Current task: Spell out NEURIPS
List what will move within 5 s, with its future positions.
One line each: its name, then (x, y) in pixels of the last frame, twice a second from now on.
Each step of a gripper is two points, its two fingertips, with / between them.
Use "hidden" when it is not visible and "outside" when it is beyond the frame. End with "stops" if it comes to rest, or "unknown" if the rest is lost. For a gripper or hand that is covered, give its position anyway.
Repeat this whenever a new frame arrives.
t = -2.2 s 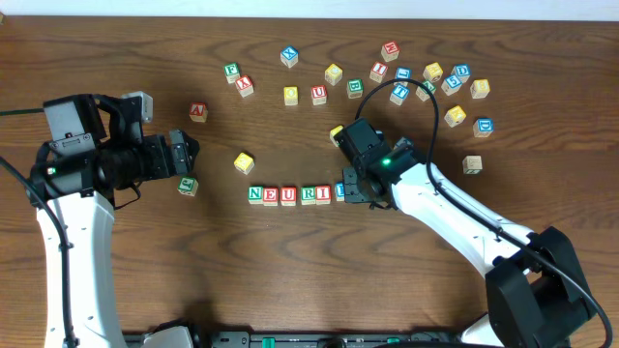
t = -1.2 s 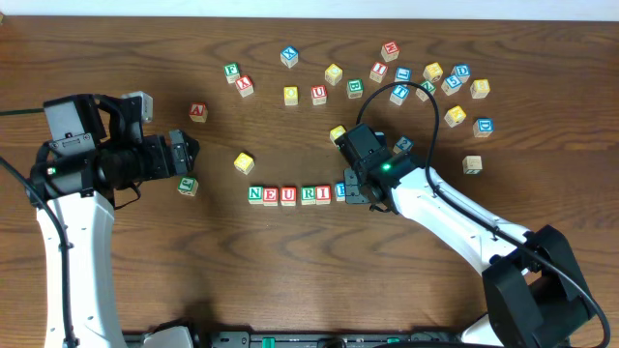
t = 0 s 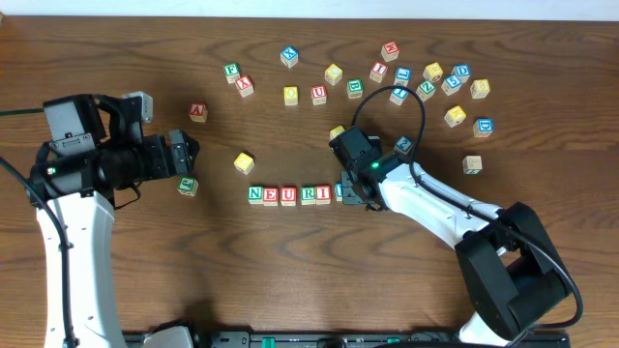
robot's left gripper: (149, 151)/(195, 145) (149, 151)/(195, 145) (149, 151)/(195, 145) (149, 151)/(195, 145) (149, 151)/(195, 145) (149, 151)/(195, 145) (149, 151)/(195, 145) (150, 151)/(195, 145) (143, 145)/(190, 140) (138, 142)/(186, 137) (157, 163)/(193, 158)
robot's right gripper: (360, 189)/(368, 189) (360, 189)/(368, 188) (354, 189)/(373, 188) (355, 189)/(372, 188) (355, 189)/(372, 188) (355, 189)/(372, 188) (352, 183)/(370, 182) (357, 160)/(375, 158) (370, 139)/(394, 138) (406, 119)/(438, 122) (425, 107)/(466, 113)

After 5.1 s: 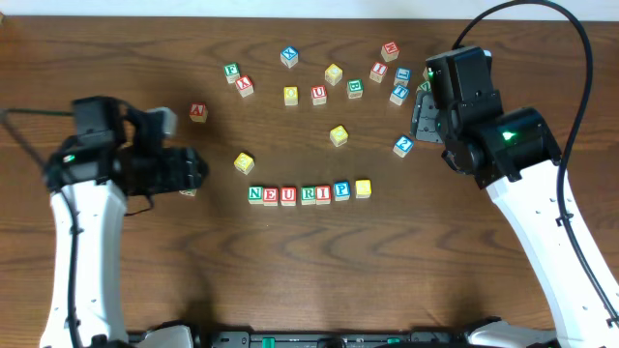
robot's left gripper: (173, 170)/(205, 167) (201, 188)/(221, 190) (200, 172)/(214, 173) (209, 189)/(216, 189) (225, 185)/(230, 186) (227, 193)/(231, 194) (233, 195)/(237, 195) (233, 199)/(237, 200) (236, 197)/(240, 197) (239, 192)/(242, 192) (239, 192)/(242, 193)
robot's right gripper: (425, 107)/(467, 113) (436, 110)/(478, 117) (441, 109)/(483, 117) (440, 107)/(483, 115) (440, 107)/(483, 116) (440, 108)/(483, 116) (440, 108)/(483, 116) (440, 108)/(483, 116) (440, 109)/(481, 116) (440, 109)/(481, 117) (442, 114)/(480, 121)

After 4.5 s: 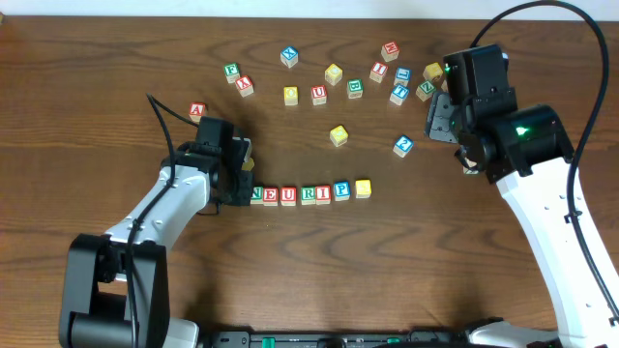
green N block: (255, 195) (255, 195) (258, 196) (260, 196) (262, 196) (266, 196) (269, 196) (271, 196) stops
red E block: (271, 196) (271, 196) (273, 197) (275, 197) (277, 197) (280, 197) (283, 197) (286, 197) stops
red U block: (288, 196) (288, 196) (289, 196) (290, 196) (291, 196) (295, 196) (298, 196) (300, 196) stops
robot's left gripper: (239, 192)/(242, 192) (239, 192)/(242, 193) (239, 201)/(242, 201) (241, 197)/(245, 197) (251, 197)/(254, 198) (252, 197)/(255, 197) (255, 196)/(258, 197) stops
robot's right gripper: (440, 109)/(481, 117) (442, 114)/(480, 121) (442, 115)/(480, 122) (442, 115)/(480, 122) (442, 115)/(480, 121) (442, 115)/(480, 121) (442, 115)/(480, 121) (442, 115)/(480, 121) (442, 115)/(480, 121) (442, 116)/(480, 122) (417, 148)/(444, 152)

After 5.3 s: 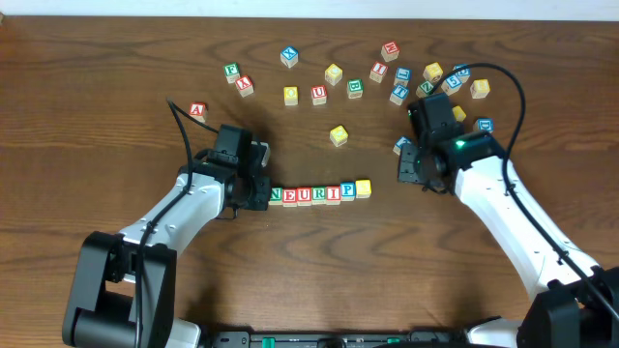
robot's right gripper: (406, 166)/(431, 170) (385, 186)/(407, 189) (389, 186)/(401, 188) (388, 188)/(394, 189) (388, 195)/(390, 195) (386, 191)/(388, 191) (380, 189)/(381, 189) (375, 191)/(376, 191) (369, 191)/(370, 191) (371, 192)/(372, 192) (381, 192)/(381, 192)

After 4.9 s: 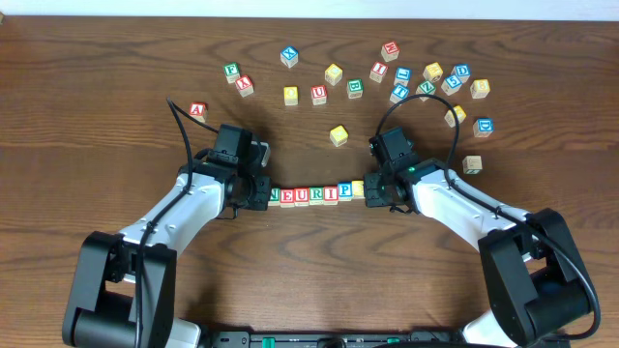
robot's left gripper: (259, 195)/(262, 195) (249, 193)/(252, 193) (223, 186)/(254, 190) (205, 167)/(248, 173) (203, 174)/(247, 179) stops
robot's right gripper: (378, 191)/(379, 191) (384, 191)/(385, 191) (385, 190)/(385, 190) (387, 188)/(387, 188) (364, 185)/(364, 185) (339, 202)/(339, 202) (337, 191)/(337, 191) (346, 175)/(346, 175) (343, 175)/(343, 175) stops

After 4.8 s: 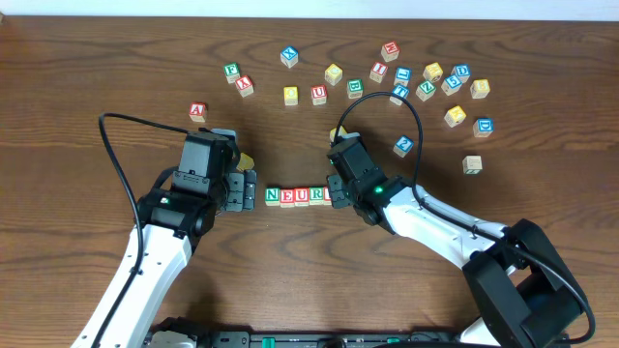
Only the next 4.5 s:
robot's right gripper: (343, 179)/(343, 179) (344, 181)/(344, 181) (342, 177)/(342, 177) (347, 171)/(347, 171) (356, 171)/(356, 171) (358, 175)/(358, 175) (359, 177)/(359, 177) (359, 178)/(359, 178) (360, 179)/(360, 179) (364, 168)/(364, 168)

